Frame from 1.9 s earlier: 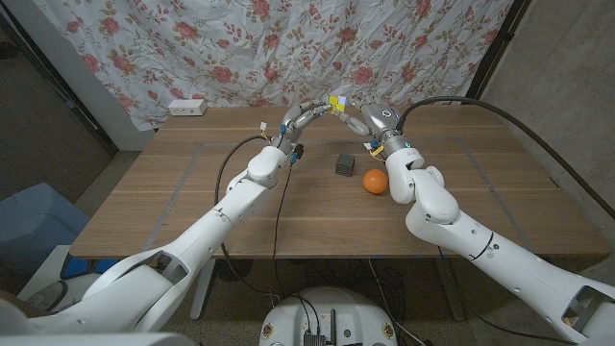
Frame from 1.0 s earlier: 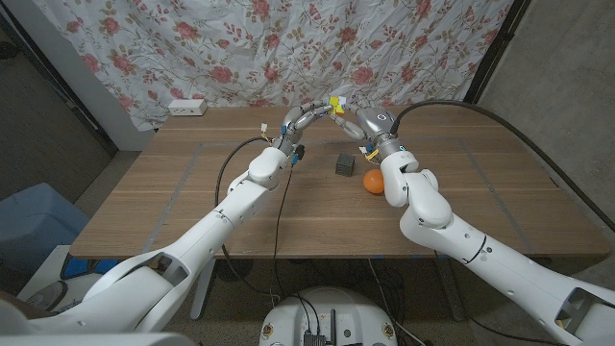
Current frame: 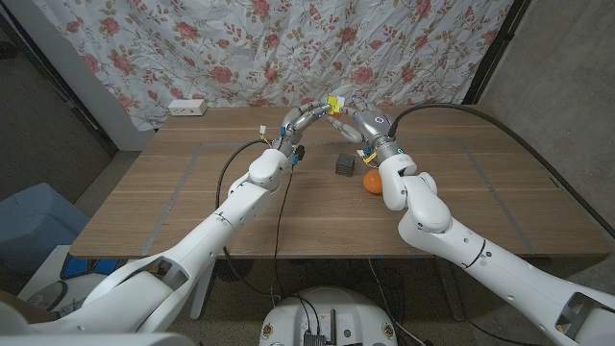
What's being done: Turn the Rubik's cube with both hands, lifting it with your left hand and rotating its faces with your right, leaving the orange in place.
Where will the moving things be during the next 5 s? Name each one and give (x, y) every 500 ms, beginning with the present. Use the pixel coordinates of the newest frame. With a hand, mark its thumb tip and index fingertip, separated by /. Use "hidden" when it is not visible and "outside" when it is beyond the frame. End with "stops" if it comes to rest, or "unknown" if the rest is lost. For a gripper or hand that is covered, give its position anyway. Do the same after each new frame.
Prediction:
small Rubik's cube: (335, 105) (335, 105) (335, 106) (335, 106) (333, 106) (332, 106) (329, 108) (325, 113) (320, 119) (315, 123) (310, 130)
left robot hand: (331, 107)/(325, 104) (331, 106)/(324, 104) (331, 106)/(324, 104) (330, 106)/(323, 104) (329, 106)/(322, 104) (327, 106)/(321, 104) (324, 108)/(318, 105) (320, 113)/(316, 108) (315, 118)/(313, 111) (310, 122)/(309, 114) (306, 128)/(307, 119)
right robot hand: (326, 116)/(339, 110) (326, 118)/(338, 112) (327, 120)/(337, 115) (327, 122)/(336, 117) (327, 123)/(335, 119) (329, 123)/(335, 120) (336, 118)/(341, 115) (346, 114)/(347, 111) (355, 111)/(353, 106) (364, 111)/(360, 104) (376, 111)/(370, 104)

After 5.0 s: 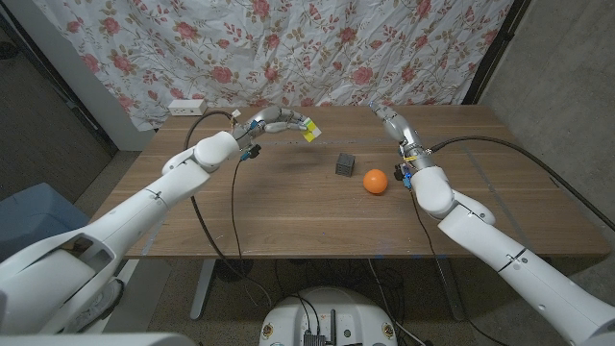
small Rubik's cube: (310, 130) (307, 138) (305, 145) (303, 151) (300, 155) (296, 160) (292, 164) stops
left robot hand: (306, 128)/(307, 119) (302, 136)/(305, 127) (299, 142)/(304, 133) (298, 146)/(302, 138) (296, 151)/(300, 142) (293, 156)/(298, 146) (290, 161)/(295, 151) (288, 165)/(296, 149) (286, 169)/(296, 147) (283, 174)/(297, 145) (287, 164)/(295, 139)
right robot hand: (376, 111)/(370, 104) (385, 121)/(378, 106) (391, 128)/(386, 109) (395, 131)/(394, 113) (396, 134)/(398, 115) (395, 136)/(399, 117) (395, 137)/(400, 119) (394, 138)/(398, 120) stops

